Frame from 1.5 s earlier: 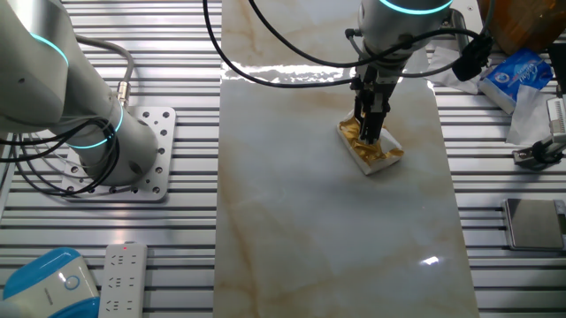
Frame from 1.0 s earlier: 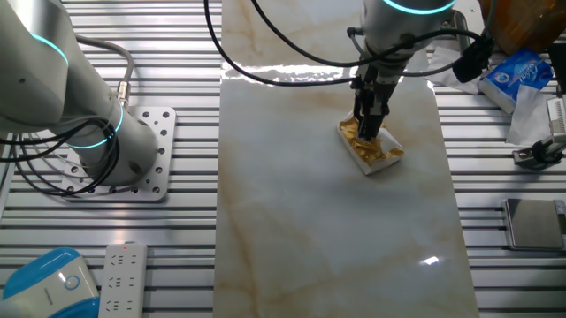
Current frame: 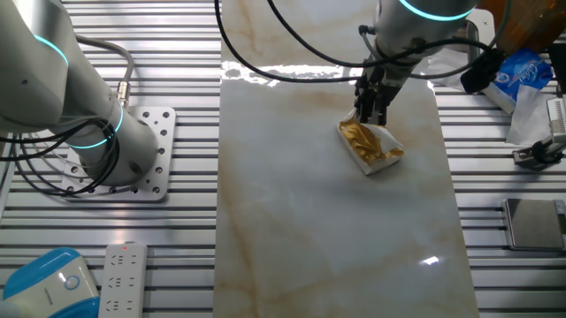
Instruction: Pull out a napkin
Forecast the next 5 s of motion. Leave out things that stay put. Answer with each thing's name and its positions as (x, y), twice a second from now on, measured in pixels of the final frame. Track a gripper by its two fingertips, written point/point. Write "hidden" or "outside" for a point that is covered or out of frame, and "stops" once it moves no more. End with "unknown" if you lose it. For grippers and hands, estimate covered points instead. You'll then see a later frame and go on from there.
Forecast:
gold and white napkin pack: (370, 143) (370, 143) (370, 143) (370, 143) (370, 143) (370, 143) (370, 143) (370, 143) (366, 143) (355, 143) (361, 137)
white paper napkin: (376, 137) (376, 137) (376, 137) (376, 137) (376, 137) (376, 137) (376, 137) (376, 135) (374, 132) (365, 126) (370, 122)
gripper: (360, 116)/(360, 117) (363, 117)/(363, 124) (368, 114)/(367, 141) (376, 106)/(367, 151) (378, 94)/(368, 138) (370, 99)/(362, 142) (369, 104)/(362, 141) (366, 117)/(363, 130) (363, 121)/(363, 121) (357, 109)/(357, 109) (360, 109)/(360, 109)

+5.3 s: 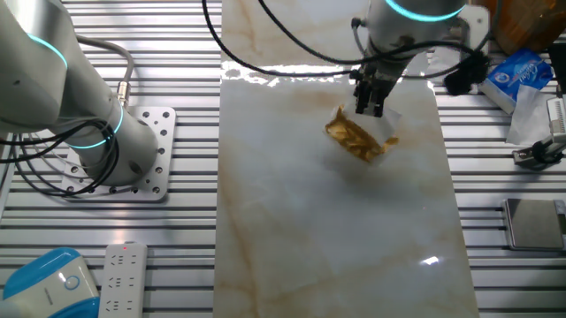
gold and white napkin pack: (360, 136) (366, 138) (357, 155) (362, 144) (365, 141) (361, 149) (358, 153) (357, 151) (361, 144) (363, 143) (359, 148)
white paper napkin: (370, 121) (378, 117) (365, 136) (372, 123) (376, 120) (369, 128) (362, 132) (364, 131) (366, 124) stops
gripper: (361, 105)/(361, 105) (372, 105)/(372, 105) (361, 124)/(361, 124) (362, 114)/(362, 114) (390, 101)/(390, 101) (361, 124)/(361, 124) (359, 104)/(359, 104) (355, 115)/(355, 115) (364, 110)/(364, 110) (362, 110)/(362, 110) (362, 114)/(362, 114)

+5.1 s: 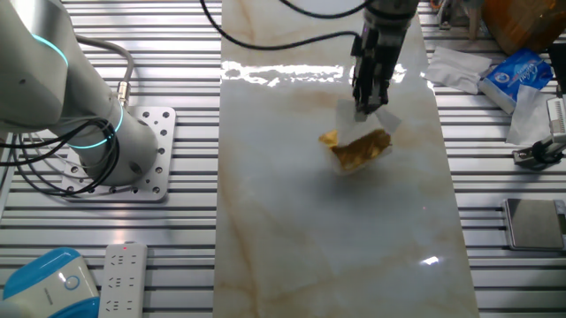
gold and white napkin pack: (358, 149) (364, 148) (370, 147) (349, 156) (354, 150) (370, 151) (345, 167) (350, 161) (358, 168) (358, 168) (360, 159)
white paper napkin: (364, 123) (370, 124) (376, 125) (355, 136) (363, 130) (377, 129) (348, 146) (351, 139) (361, 148) (359, 148) (374, 142)
gripper: (361, 118)/(361, 118) (357, 125)/(357, 125) (376, 105)/(376, 105) (346, 128)/(346, 128) (352, 116)/(352, 116) (369, 117)/(369, 117) (349, 144)/(349, 144) (354, 120)/(354, 120) (349, 141)/(349, 141) (355, 147)/(355, 147) (372, 118)/(372, 118)

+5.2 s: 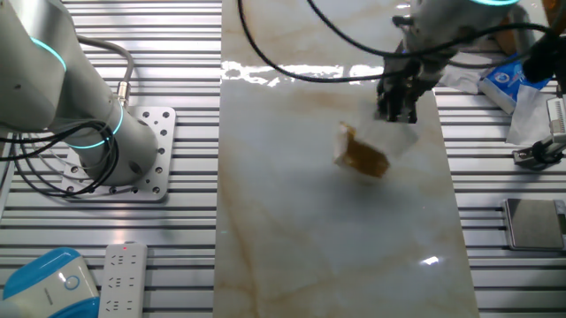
gold and white napkin pack: (362, 154) (354, 170) (352, 169) (351, 162) (350, 154) (352, 156) (355, 161) (361, 159) (360, 163) (360, 171) (359, 180)
white paper napkin: (384, 138) (357, 155) (358, 153) (368, 145) (377, 137) (381, 135) (382, 135) (387, 132) (389, 139) (386, 144) (384, 152)
gripper: (379, 115)/(379, 115) (346, 141)/(346, 141) (342, 144)/(342, 144) (360, 130)/(360, 130) (367, 118)/(367, 118) (370, 119)/(370, 119) (376, 121)/(376, 121) (379, 127)/(379, 127) (390, 120)/(390, 120) (375, 140)/(375, 140) (386, 99)/(386, 99)

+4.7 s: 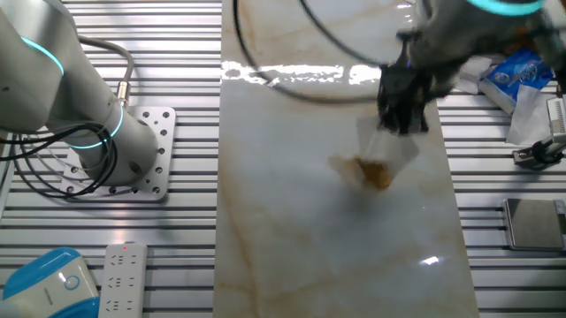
gold and white napkin pack: (363, 173) (357, 185) (352, 197) (362, 165) (360, 144) (352, 156) (345, 171) (345, 175) (345, 179) (345, 181) (350, 179)
white paper napkin: (386, 144) (384, 158) (382, 171) (386, 146) (387, 129) (371, 136) (354, 147) (353, 155) (352, 163) (348, 171) (360, 165)
gripper: (383, 117)/(383, 117) (387, 104)/(387, 104) (375, 153)/(375, 153) (383, 125)/(383, 125) (381, 114)/(381, 114) (349, 142)/(349, 142) (363, 131)/(363, 131) (395, 125)/(395, 125) (358, 147)/(358, 147) (339, 166)/(339, 166) (344, 148)/(344, 148)

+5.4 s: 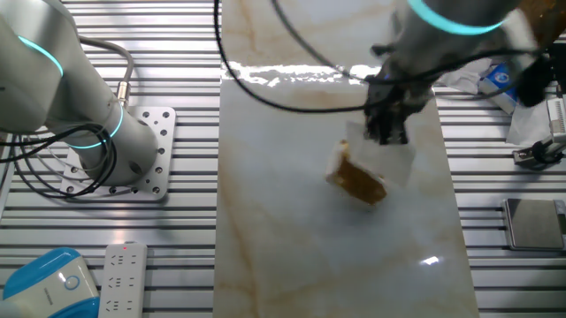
gold and white napkin pack: (356, 177) (359, 164) (349, 186) (347, 192) stops
white paper napkin: (379, 154) (393, 143) (365, 162) (364, 163) (371, 159) (375, 152) (376, 126) (384, 108) (375, 118) (361, 134) (348, 150)
gripper: (371, 133)/(371, 133) (390, 119)/(390, 119) (357, 143)/(357, 143) (342, 155)/(342, 155) (369, 134)/(369, 134) (375, 117)/(375, 117) (377, 93)/(377, 93) (383, 77)/(383, 77) (381, 75)/(381, 76) (381, 65)/(381, 87) (381, 54)/(382, 98)

